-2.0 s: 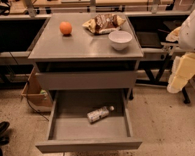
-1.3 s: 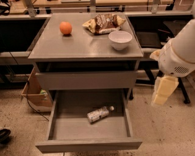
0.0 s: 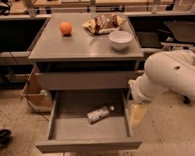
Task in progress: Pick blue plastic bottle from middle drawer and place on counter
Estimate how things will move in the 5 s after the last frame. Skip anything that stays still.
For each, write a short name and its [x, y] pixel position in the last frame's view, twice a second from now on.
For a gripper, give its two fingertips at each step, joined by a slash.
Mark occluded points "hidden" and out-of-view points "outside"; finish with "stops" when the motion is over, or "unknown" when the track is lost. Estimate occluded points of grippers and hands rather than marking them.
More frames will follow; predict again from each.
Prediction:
plastic bottle with blue and white label: [100, 114] [100, 114] [100, 114] [100, 114] [100, 114] [100, 114] [100, 114] [100, 114] [100, 114] [101, 115] [105, 115]
robot gripper with yellow fingers: [133, 126]/[129, 82] [127, 127]/[123, 88] [123, 126]/[119, 91] [119, 125]/[115, 94] [115, 126]/[112, 97] [111, 127]/[108, 99] [107, 126]/[104, 101] [104, 124]/[102, 104] [101, 122]/[100, 106] [102, 121]/[101, 109] [105, 120]/[105, 109]

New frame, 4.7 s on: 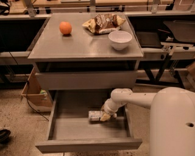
plastic bottle with blue and white label: [102, 116] [107, 115] [110, 112] [111, 108] [113, 105] [113, 94] [113, 82] [110, 68] [105, 61] [98, 56] [92, 52]
robot gripper with yellow fingers: [102, 120]/[102, 110] [107, 120]/[106, 109] [109, 117]/[109, 106] [111, 114]/[110, 102] [112, 111]/[112, 98] [112, 100]/[111, 86] [111, 89]/[111, 75] [108, 76]/[108, 60] [103, 68]/[103, 53] [97, 64]/[97, 48] [91, 59]/[91, 44]

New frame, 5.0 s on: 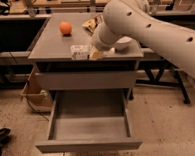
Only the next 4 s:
plastic bottle with blue and white label: [92, 52] [82, 47] [76, 44] [75, 43] [75, 42] stops
robot gripper with yellow fingers: [91, 59]/[91, 44] [81, 53]/[81, 39] [76, 50]/[76, 37] [74, 49]/[75, 36] [73, 49]/[75, 35] [73, 50]/[76, 29] [73, 52]/[78, 22] [78, 53]/[83, 20] [93, 52]/[100, 15]

